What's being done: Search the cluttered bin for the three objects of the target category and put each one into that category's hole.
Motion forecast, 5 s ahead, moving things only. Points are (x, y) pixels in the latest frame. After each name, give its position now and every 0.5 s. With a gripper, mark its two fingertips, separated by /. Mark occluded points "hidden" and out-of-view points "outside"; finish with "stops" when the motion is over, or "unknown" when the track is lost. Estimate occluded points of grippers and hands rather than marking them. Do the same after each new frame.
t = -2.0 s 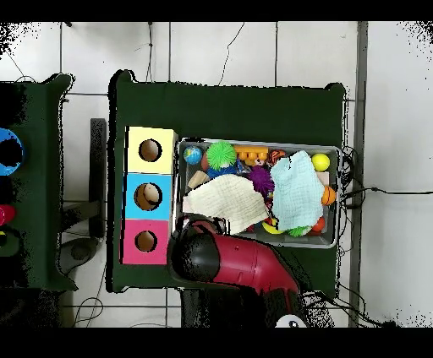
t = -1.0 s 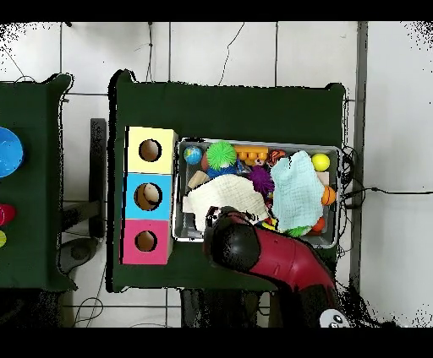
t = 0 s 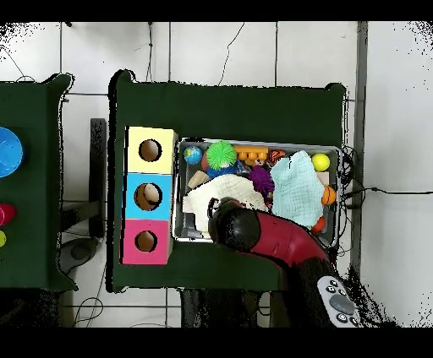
gripper: (220, 203)/(234, 205) (221, 198)/(234, 200) (225, 188)/(238, 190) (231, 183)/(244, 185) (235, 180)/(248, 181) (230, 176)/(243, 177) (230, 176)/(242, 176) (237, 176)/(249, 177) (240, 171)/(253, 171) (245, 158)/(258, 159) (248, 149)/(260, 150)

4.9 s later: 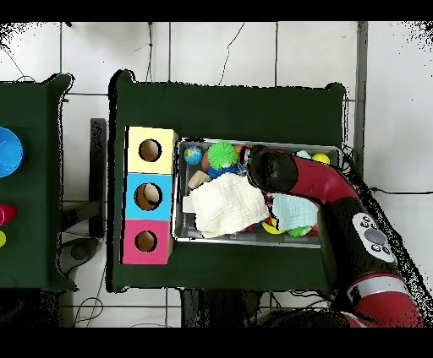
green spiky ball with eyes: (223, 155) (221, 155) (221, 156) (223, 156) (225, 157) (225, 158) (224, 158) (223, 159) (223, 159) (225, 160) (230, 161)
gripper: (248, 149)/(261, 150) (242, 150)/(255, 150) (231, 153)/(244, 153) (232, 157)/(245, 157) (238, 158)/(250, 159) (237, 160)/(250, 160) (234, 161)/(246, 161) (232, 162)/(244, 162) (232, 164)/(244, 164) (234, 164)/(246, 164) (242, 166)/(254, 167)

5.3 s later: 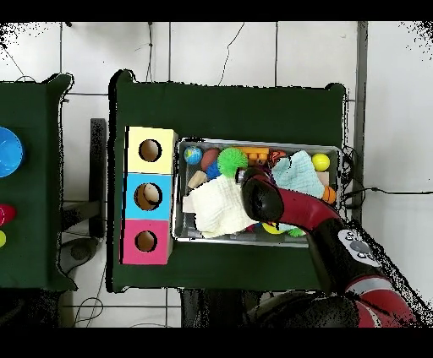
green spiky ball with eyes: (232, 162) (231, 162) (231, 162) (231, 162) (230, 162) (230, 162) (234, 163) (240, 165) stops
gripper: (243, 165)/(255, 166) (241, 163)/(253, 163) (241, 163)/(253, 163) (242, 163)/(253, 163) (245, 164)/(245, 164) (244, 166)/(244, 166) (236, 175)/(236, 175) (229, 174)/(229, 174) (229, 176)/(229, 176) (231, 177)/(231, 177) (234, 176)/(234, 176)

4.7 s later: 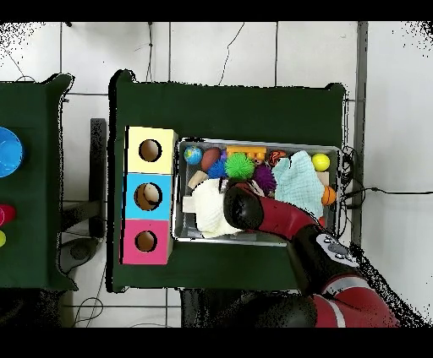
gripper: (233, 177)/(233, 177) (234, 175)/(234, 175) (234, 173)/(234, 173) (239, 176)/(239, 176) (251, 177)/(251, 177) (250, 176)/(250, 176) (249, 173)/(249, 173) (255, 170)/(255, 170) (258, 168)/(258, 168) (264, 161)/(264, 161) (276, 148)/(276, 148)

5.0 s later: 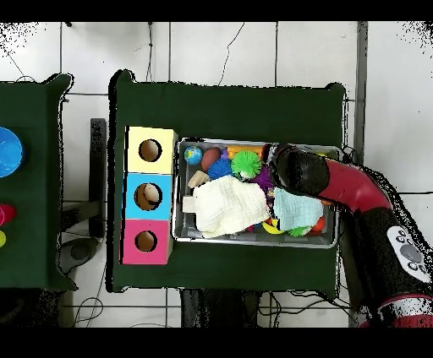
green spiky ball with eyes: (246, 164) (246, 164) (246, 164) (246, 164) (244, 164) (241, 164) (236, 165) (228, 165) (225, 166) (219, 165) (217, 164)
orange toy brick: (248, 153) (248, 153) (248, 153) (248, 153) (247, 153) (246, 153) (243, 153) (236, 153) stops
gripper: (275, 149)/(275, 149) (281, 143)/(281, 143) (279, 144)/(279, 144) (272, 151)/(272, 151) (264, 160)/(264, 160) (259, 162)/(259, 162) (251, 160)/(251, 160) (238, 160)/(238, 160) (236, 161)/(236, 161) (232, 162)/(232, 162) (219, 155)/(219, 155)

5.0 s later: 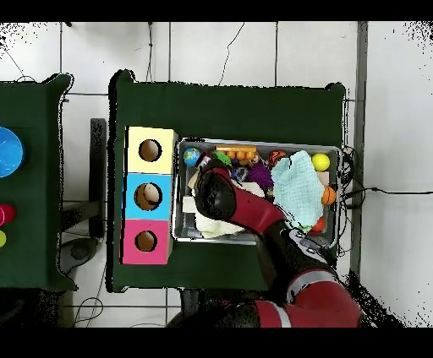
green spiky ball with eyes: (217, 164) (212, 162) (211, 162) (210, 161) (210, 159) (212, 158) stops
gripper: (216, 154)/(216, 154) (198, 155)/(198, 155) (198, 154)/(198, 154) (195, 156)/(195, 156) (174, 168)/(174, 168) (186, 168)/(186, 168) (201, 171)/(201, 171) (222, 176)/(222, 176) (239, 179)/(239, 179) stops

